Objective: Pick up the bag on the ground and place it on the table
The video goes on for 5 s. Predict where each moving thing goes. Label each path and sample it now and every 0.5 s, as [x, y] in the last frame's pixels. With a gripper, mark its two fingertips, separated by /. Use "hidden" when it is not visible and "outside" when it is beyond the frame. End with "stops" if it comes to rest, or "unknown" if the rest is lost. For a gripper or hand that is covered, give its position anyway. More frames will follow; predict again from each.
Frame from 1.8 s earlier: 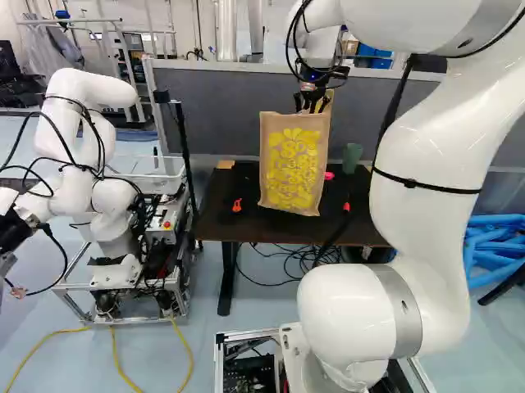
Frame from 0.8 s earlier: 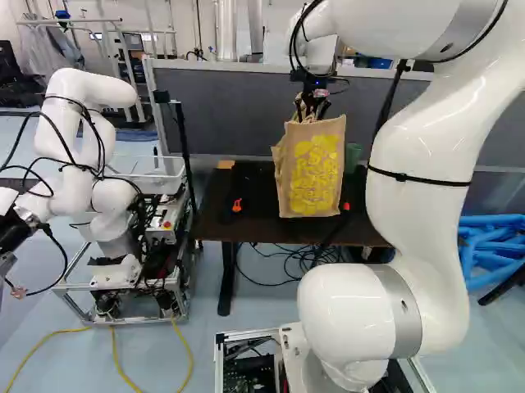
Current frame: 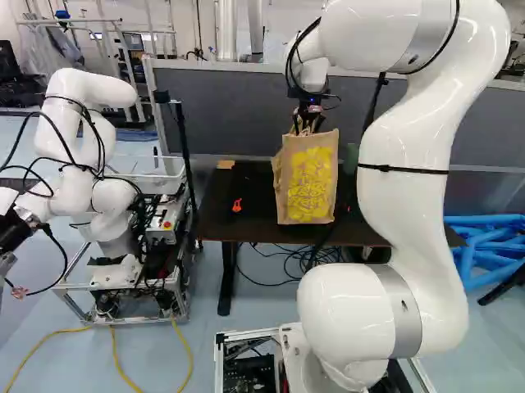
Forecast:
brown paper bag with yellow print: [305, 174] [304, 181] [301, 185] [300, 188] [300, 188] [300, 188] [300, 188] [300, 188] [300, 187] [300, 186] [298, 181]
robot's right gripper: [303, 154]/[304, 154] [300, 161]/[301, 161] [299, 164]/[300, 164] [289, 161]/[311, 163] [285, 158]/[317, 160] [286, 151]/[319, 154] [288, 144]/[322, 146] [289, 137]/[326, 139] [291, 130]/[329, 131] stops

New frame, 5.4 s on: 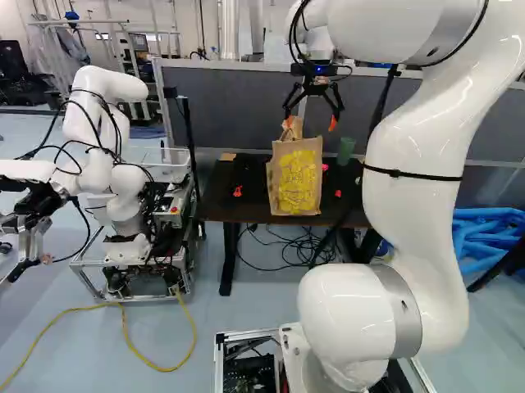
brown paper bag with yellow print: [295, 174] [292, 165] [290, 157] [289, 154] stops
robot's right gripper: [291, 129]/[329, 131] [291, 129]/[329, 131] [291, 129]/[329, 131] [291, 129]/[329, 131] [291, 129]/[329, 131] [290, 130]/[328, 132] [289, 133]/[325, 135] [286, 138]/[321, 140] [282, 143]/[316, 146] [278, 150]/[310, 153] [274, 157]/[306, 159]

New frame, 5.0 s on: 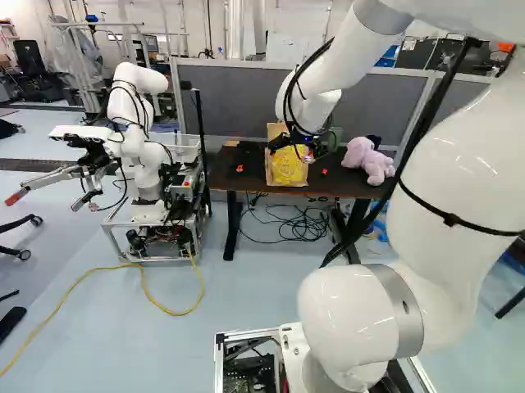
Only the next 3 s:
robot's right gripper: [274, 157]/[306, 159] [272, 163]/[304, 164] [271, 168]/[304, 168] [271, 172]/[305, 171] [271, 175]/[306, 174] stops

